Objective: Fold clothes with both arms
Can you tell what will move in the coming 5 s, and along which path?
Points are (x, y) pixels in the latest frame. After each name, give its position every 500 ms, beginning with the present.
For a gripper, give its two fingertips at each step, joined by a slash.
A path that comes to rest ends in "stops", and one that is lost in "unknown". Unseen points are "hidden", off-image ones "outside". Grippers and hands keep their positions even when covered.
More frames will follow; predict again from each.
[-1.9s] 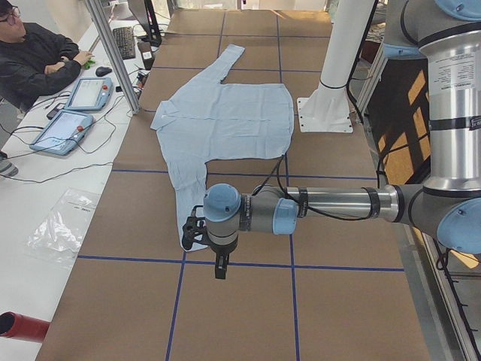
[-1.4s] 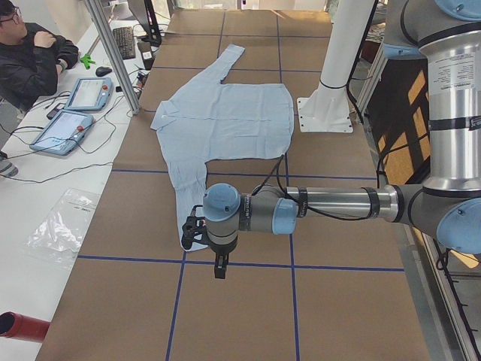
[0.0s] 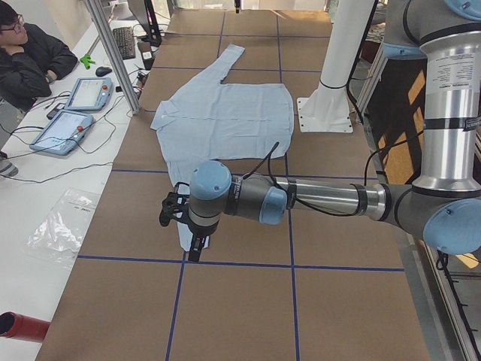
robot's right gripper: (238, 14)/(237, 9) (235, 28)/(234, 22) (236, 40)/(234, 33) (239, 47)/(238, 41) (241, 49)/(240, 43) (240, 50)/(239, 44) stops

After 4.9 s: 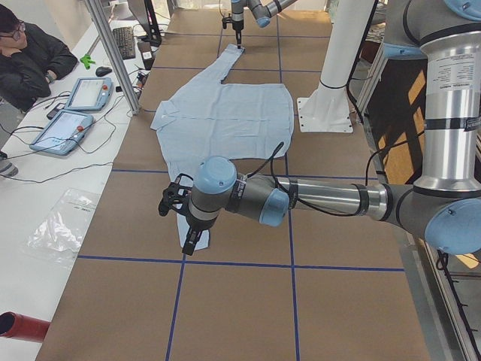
robot's right gripper: (240, 49)/(239, 47) (240, 49)/(240, 47) (241, 49)/(240, 47) (241, 49)/(240, 47) (240, 47)/(240, 47) (235, 41)/(235, 41) (220, 45)/(220, 45) (201, 65)/(201, 65) (190, 89)/(190, 89) (194, 103)/(194, 103) (193, 110)/(193, 110)

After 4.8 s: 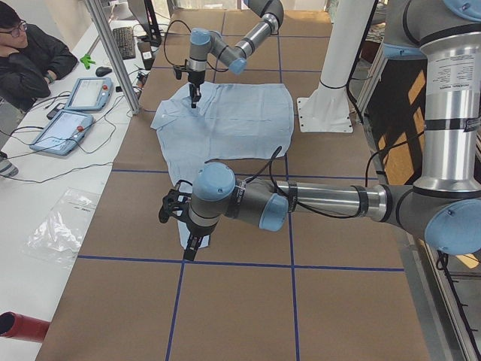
robot's right gripper: (194, 108)/(194, 108) (193, 114)/(193, 114) (194, 118)/(192, 113) (196, 118)/(194, 110) (200, 124)/(199, 115) (200, 128)/(200, 118) (199, 130)/(199, 120) (199, 132)/(198, 122) (200, 133)/(199, 124) (201, 136)/(200, 128) (202, 139)/(201, 131)

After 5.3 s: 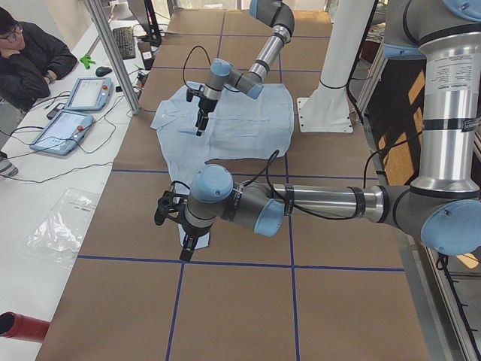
robot's left gripper: (185, 255)/(194, 228) (182, 251)/(190, 224) (178, 247)/(186, 220) (178, 247)/(186, 220) (178, 247)/(186, 220) (178, 248)/(187, 221) (178, 248)/(186, 221) (177, 248)/(186, 221) (177, 246)/(186, 218) (182, 244)/(187, 218) (200, 244)/(199, 219)
robot's right gripper: (198, 136)/(197, 128) (192, 128)/(193, 117) (194, 129)/(195, 118) (198, 134)/(197, 123) (198, 135)/(198, 125) (198, 136)/(197, 126) (199, 138)/(198, 129) (203, 143)/(201, 133) (203, 143)/(202, 134) (194, 122)/(196, 112) (196, 89)/(197, 79)

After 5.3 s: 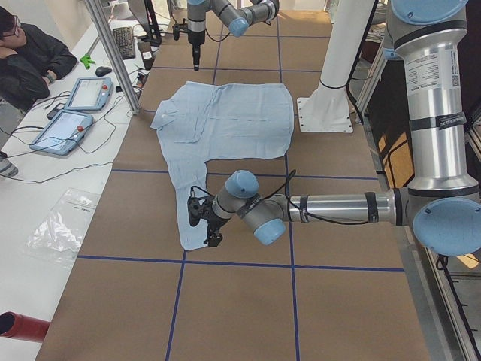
robot's left gripper: (206, 242)/(203, 219) (211, 246)/(206, 226) (205, 251)/(201, 235) (203, 251)/(199, 236) (204, 248)/(201, 235) (205, 248)/(202, 236) (205, 248)/(203, 237) (207, 247)/(204, 237) (207, 244)/(206, 239) (207, 241)/(206, 240) (202, 236)/(202, 235)
robot's right gripper: (197, 70)/(197, 60) (200, 59)/(199, 49) (201, 61)/(200, 51) (202, 63)/(201, 53) (203, 64)/(201, 55) stops

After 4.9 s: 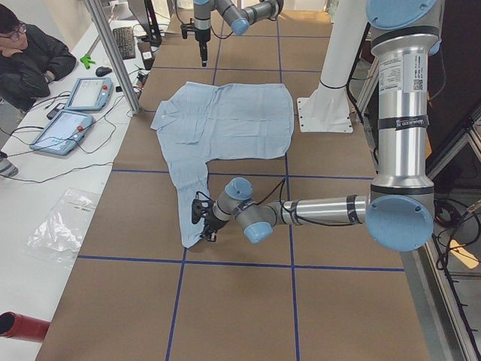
light blue long-sleeved shirt: (217, 132) (218, 130) (219, 129) (221, 127) (222, 124) stops
robot's left gripper: (203, 236)/(203, 236) (196, 224)/(196, 224) (187, 193)/(187, 192) (175, 145)/(175, 145) (187, 104)/(186, 104) (201, 88)/(201, 88) (212, 90)/(212, 89) (211, 93)/(211, 93) (217, 93)/(217, 93) (225, 99)/(224, 87) (227, 103)/(226, 88)
robot's right gripper: (205, 67)/(203, 58) (205, 67)/(204, 58) (206, 67)/(204, 58) (204, 60)/(203, 52) (202, 49)/(200, 40) (203, 46)/(201, 37) (203, 46)/(201, 37) (203, 46)/(201, 37) (203, 46)/(201, 37) (203, 46)/(201, 37) (210, 47)/(208, 39)

